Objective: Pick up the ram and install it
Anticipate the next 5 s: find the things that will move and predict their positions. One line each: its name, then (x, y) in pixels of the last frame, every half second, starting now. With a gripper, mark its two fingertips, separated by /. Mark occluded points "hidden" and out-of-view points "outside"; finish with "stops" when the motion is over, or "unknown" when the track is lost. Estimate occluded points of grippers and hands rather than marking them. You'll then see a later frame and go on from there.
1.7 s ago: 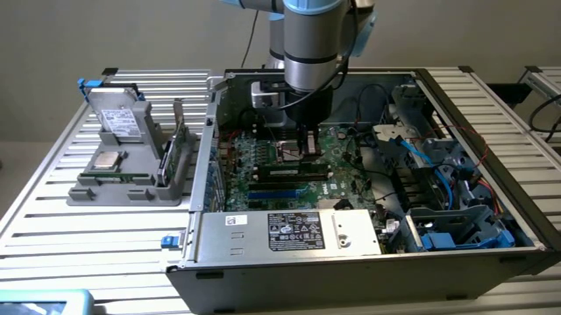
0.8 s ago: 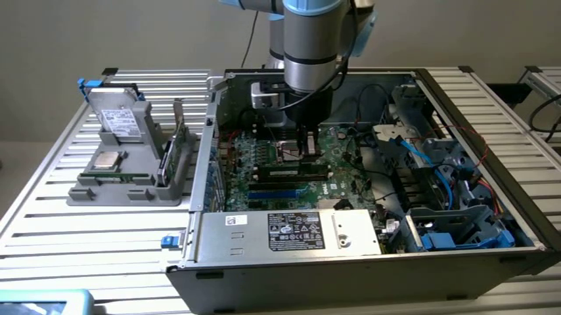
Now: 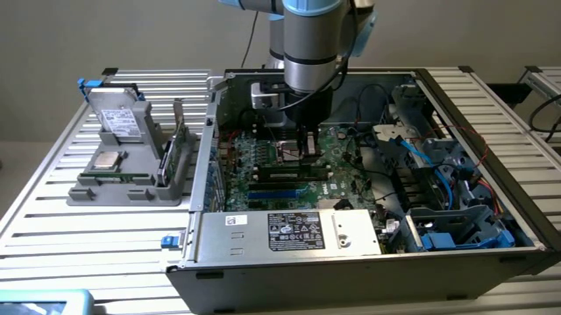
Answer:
gripper: (304, 168)/(304, 169) (304, 164)/(305, 171) (307, 162)/(309, 168) (313, 159)/(314, 165) (317, 159)/(319, 165) (317, 159)/(319, 165) (317, 159)/(319, 165) (318, 161)/(318, 162) stops

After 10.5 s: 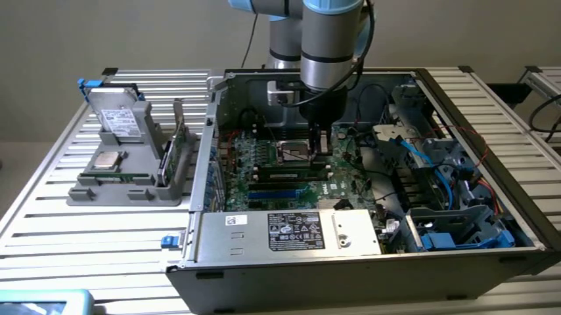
gripper: (315, 169)/(315, 169) (315, 169)/(315, 170) (315, 170)/(315, 170) (314, 168)/(314, 168) (305, 167)/(305, 167) (293, 168)/(293, 168) (288, 168)/(288, 168) (285, 168)/(285, 168) stops

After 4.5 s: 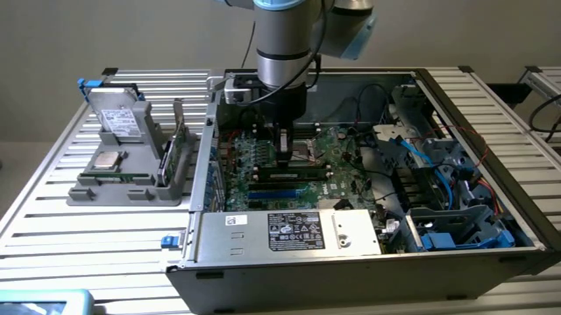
gripper: (282, 168)/(282, 168) (282, 168)/(282, 168) (282, 169)/(282, 169) (282, 170)/(282, 170) (282, 167)/(282, 167) (286, 165)/(286, 166) (292, 164)/(292, 164) (299, 163)/(299, 163) (303, 162)/(303, 163) stops

